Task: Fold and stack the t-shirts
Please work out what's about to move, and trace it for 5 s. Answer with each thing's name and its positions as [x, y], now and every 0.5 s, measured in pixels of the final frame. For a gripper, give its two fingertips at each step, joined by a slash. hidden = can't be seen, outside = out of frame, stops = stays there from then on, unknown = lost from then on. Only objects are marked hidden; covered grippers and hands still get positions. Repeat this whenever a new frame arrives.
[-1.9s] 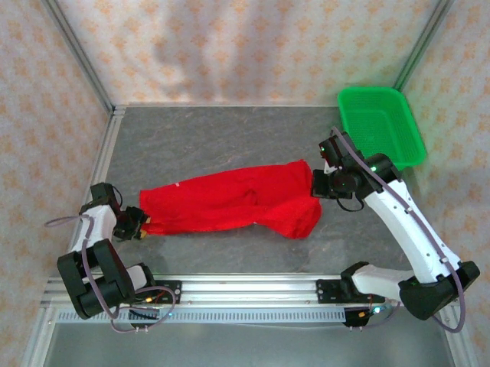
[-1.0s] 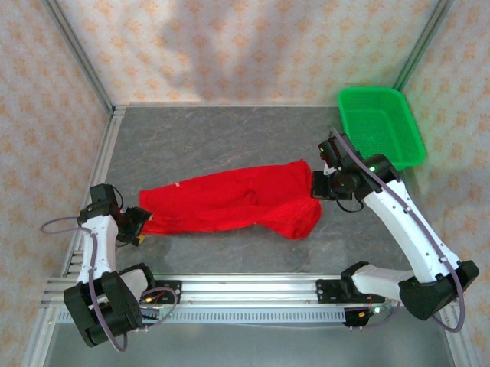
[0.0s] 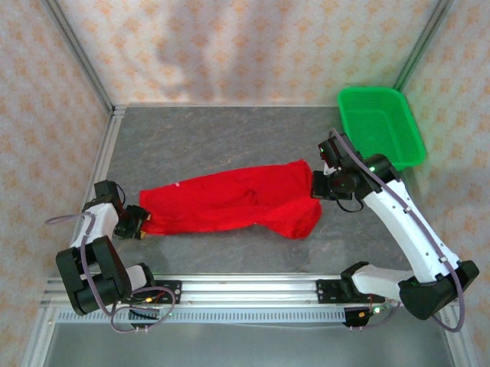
robot's left gripper: [143, 231]/[148, 220] [145, 225]/[145, 225] [137, 213]/[137, 212] [128, 208]/[128, 207] [125, 209]/[125, 209] [125, 210]/[125, 209] [124, 205]/[124, 205] [126, 206]/[126, 205] [128, 211]/[128, 211] [126, 206]/[126, 206] [130, 227]/[130, 226]
robot's right gripper: [318, 190]/[318, 190] [317, 190]/[317, 190] [324, 185]/[324, 185] [337, 177]/[337, 177] [321, 177]/[321, 177] [325, 168]/[325, 168] [332, 165]/[332, 165] [325, 162]/[325, 162] [323, 166]/[323, 166] [335, 181]/[335, 181] [331, 197]/[331, 197]

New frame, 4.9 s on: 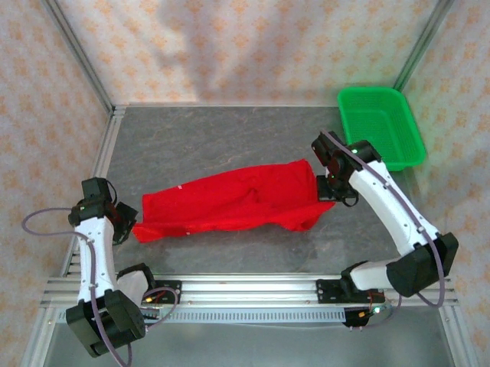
robot's left gripper: [130, 226]/[130, 226] [131, 229]/[131, 229] [133, 216]/[133, 215] [135, 205]/[135, 205] [125, 195]/[141, 178] [134, 233]/[150, 214] [141, 238]/[150, 226] [144, 231]/[144, 231] [139, 230]/[139, 230] [129, 224]/[142, 208] [144, 188]/[164, 174]
robot's right gripper: [333, 198]/[333, 198] [321, 183]/[321, 183] [319, 178]/[319, 178] [316, 171]/[316, 171] [301, 166]/[314, 162] [304, 199]/[321, 204] [304, 216]/[316, 220] [308, 215]/[309, 215] [323, 215]/[323, 215] [313, 206]/[325, 211] [271, 214]/[283, 212]

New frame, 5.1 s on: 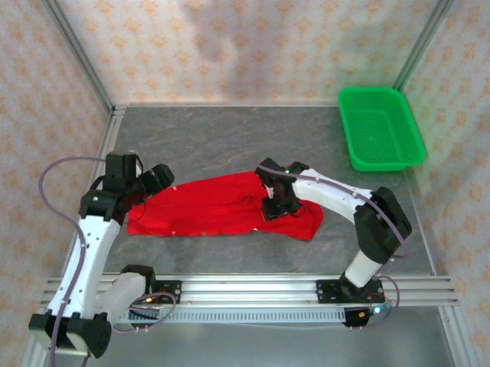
red t-shirt with bear print: [233, 204] [233, 204] [233, 204] [233, 204] [233, 203] [231, 200] [225, 191] [219, 176] [219, 171] [227, 173] [246, 182]
robot's left gripper: [147, 188]/[167, 174] [143, 195]/[166, 183] [142, 202]/[166, 190] [144, 211]/[167, 198] [153, 222]/[175, 209] [158, 213]/[182, 203] [148, 211]/[171, 200] [148, 203]/[171, 188] [165, 219]/[188, 210] [182, 232]/[205, 225] [225, 245]/[250, 239]
robot's right gripper: [270, 217]/[282, 213] [269, 213]/[279, 207] [271, 198]/[271, 197] [262, 186]/[263, 185] [272, 174]/[284, 170] [293, 223]/[307, 227] [295, 188]/[307, 193] [267, 136]/[281, 139] [274, 137]/[297, 142] [287, 169]/[309, 177] [296, 181]/[318, 191]

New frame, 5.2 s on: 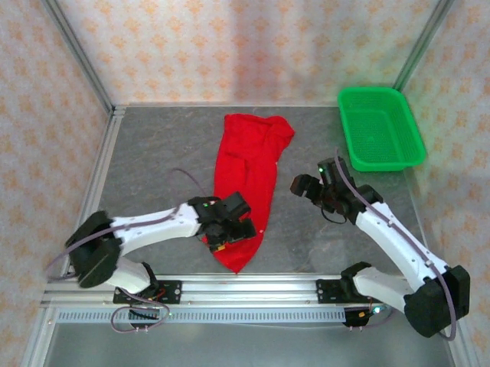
robot's left gripper: [225, 245]/[250, 236] [187, 244]/[205, 232] [198, 240]/[212, 231] [199, 246]/[211, 238] [201, 252]/[211, 246] [207, 255]/[213, 251] [205, 254]/[216, 246] [225, 248]/[233, 245] [225, 252]/[232, 250] [228, 249]/[235, 247] [229, 248]/[229, 248]
robot's right gripper: [296, 186]/[317, 197] [260, 235]/[277, 244] [239, 247]/[253, 255] [234, 252]/[248, 259] [252, 231]/[265, 237] [265, 212]/[273, 214] [268, 211]/[284, 217] [263, 238]/[277, 244] [261, 239]/[274, 246] [260, 243]/[274, 249] [262, 246]/[277, 252]

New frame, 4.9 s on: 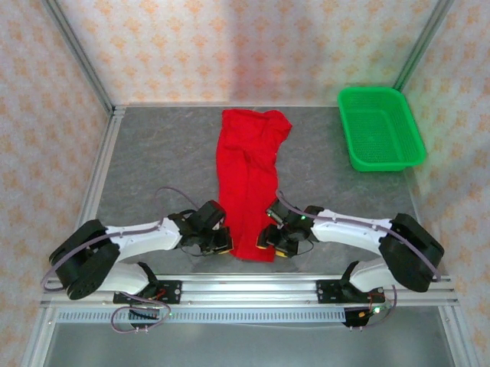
red t-shirt with bear print: [250, 181] [247, 183] [247, 185] [247, 184] [246, 183] [245, 180] [247, 168] [248, 157] stops
robot's left gripper: [231, 248]/[231, 248] [225, 251]/[225, 251] [223, 254]/[223, 254] [224, 254]/[224, 254] [220, 251]/[220, 251] [220, 238]/[220, 238] [229, 183]/[229, 183] [222, 163]/[223, 163] [226, 163]/[227, 163] [225, 146]/[234, 140] [197, 147]/[211, 137]
robot's right gripper: [262, 246]/[276, 252] [258, 250]/[273, 256] [258, 250]/[272, 255] [245, 253]/[254, 256] [252, 254]/[252, 254] [255, 239]/[255, 239] [264, 186]/[264, 186] [268, 165]/[268, 165] [269, 167]/[269, 167] [271, 149]/[279, 152] [276, 164]/[288, 171]

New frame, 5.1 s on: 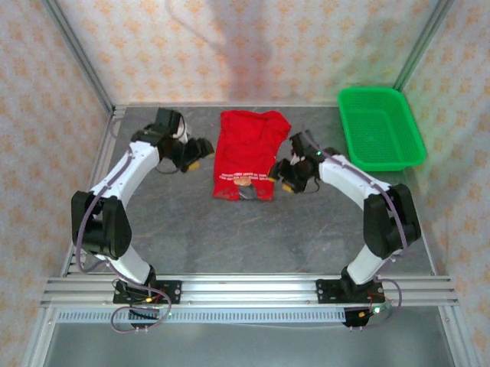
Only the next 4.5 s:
red t-shirt with bear print: [248, 154] [248, 154] [248, 154] [248, 158] [240, 177] [239, 184] [240, 175] [240, 173] [242, 169] [243, 165]
robot's left gripper: [199, 163]/[212, 153] [209, 196]/[219, 188] [214, 197]/[222, 189] [222, 192]/[222, 192] [206, 212]/[206, 212] [200, 215]/[200, 214] [207, 185]/[207, 185] [210, 162]/[210, 162] [212, 160]/[212, 160] [215, 150]/[215, 150]
robot's right gripper: [271, 178]/[283, 186] [261, 190]/[271, 199] [260, 191]/[269, 199] [267, 195]/[267, 195] [261, 214]/[261, 214] [257, 217]/[257, 217] [264, 183]/[264, 183] [264, 162]/[264, 162] [263, 162]/[263, 162] [264, 154]/[265, 155]

